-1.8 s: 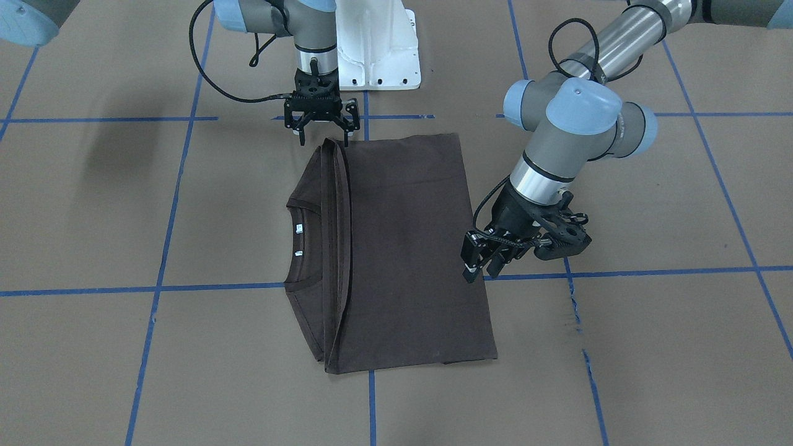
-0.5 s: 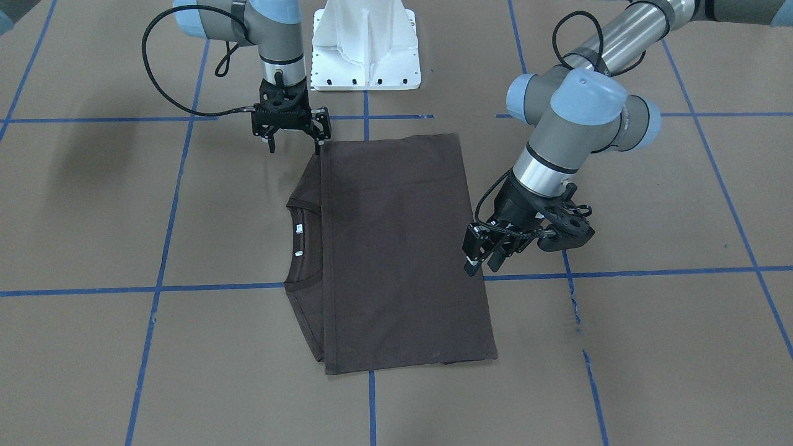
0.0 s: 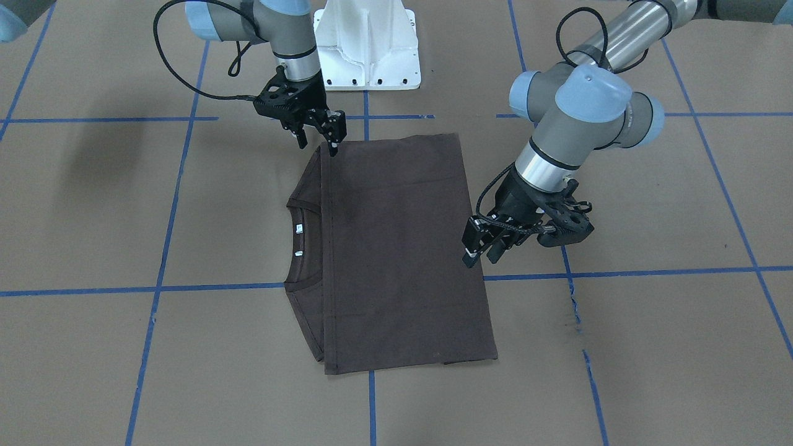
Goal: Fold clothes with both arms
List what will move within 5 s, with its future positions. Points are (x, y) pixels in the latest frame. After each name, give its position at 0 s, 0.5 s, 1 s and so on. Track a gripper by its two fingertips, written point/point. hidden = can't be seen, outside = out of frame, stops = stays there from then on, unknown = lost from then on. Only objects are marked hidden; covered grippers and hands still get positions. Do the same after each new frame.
robot's left gripper: (489, 261)/(467, 265) (491, 255)/(466, 261) (496, 254)/(467, 261) (499, 257)/(471, 264) (505, 257)/(477, 264) (508, 256)/(480, 263) (497, 244)/(466, 255) (444, 184)/(412, 188) (449, 145)/(423, 147) (457, 130)/(426, 138) (454, 126)/(430, 133)
robot's right gripper: (334, 155)/(307, 147) (338, 150)/(313, 143) (335, 149)/(311, 142) (334, 150)/(312, 142) (331, 153)/(312, 146) (327, 152)/(319, 149) (327, 145)/(326, 145) (323, 140)/(322, 139) (316, 135)/(315, 135) stops

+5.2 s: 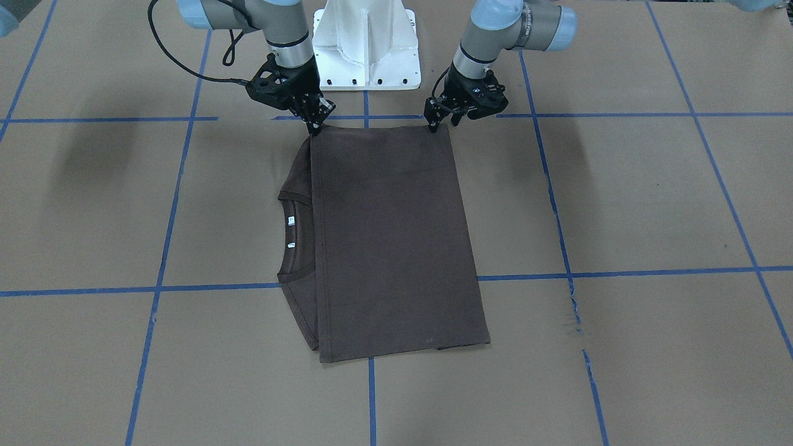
dark brown T-shirt: (383, 243) (382, 240) (380, 234) (371, 208) (368, 201) (370, 218) (372, 235) (376, 244) (380, 253) stops
robot's left gripper: (451, 125)/(430, 131) (441, 126)/(437, 127) (438, 112)/(438, 112) (432, 81)/(431, 81) (432, 120)/(432, 120) (452, 181)/(451, 182) (455, 222)/(454, 222) (493, 307)/(481, 311) (535, 280)/(494, 284) (666, 265)/(618, 255) outside/(744, 239)
robot's right gripper: (316, 135)/(314, 134) (315, 135)/(314, 134) (315, 128)/(313, 128) (304, 90)/(302, 90) (305, 129)/(303, 129) (306, 188)/(305, 188) (315, 228)/(313, 227) (322, 308)/(302, 297) (278, 315)/(241, 296) (121, 312)/(74, 307) outside

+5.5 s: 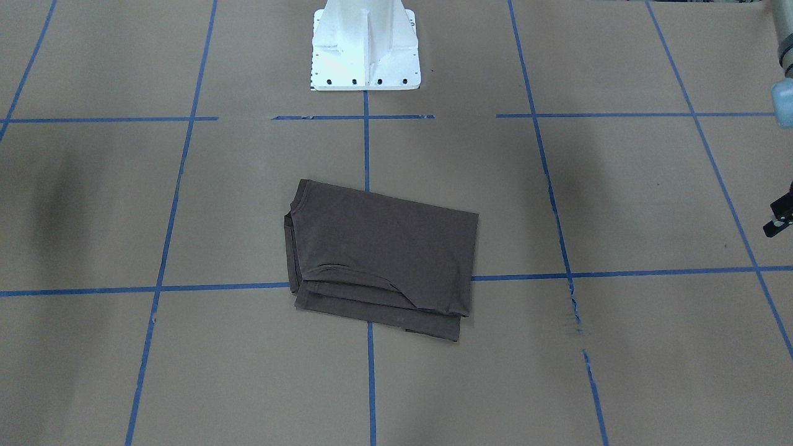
robot's left gripper: outside/(768, 234) outside/(784, 235) outside outside outside outside outside outside outside outside outside

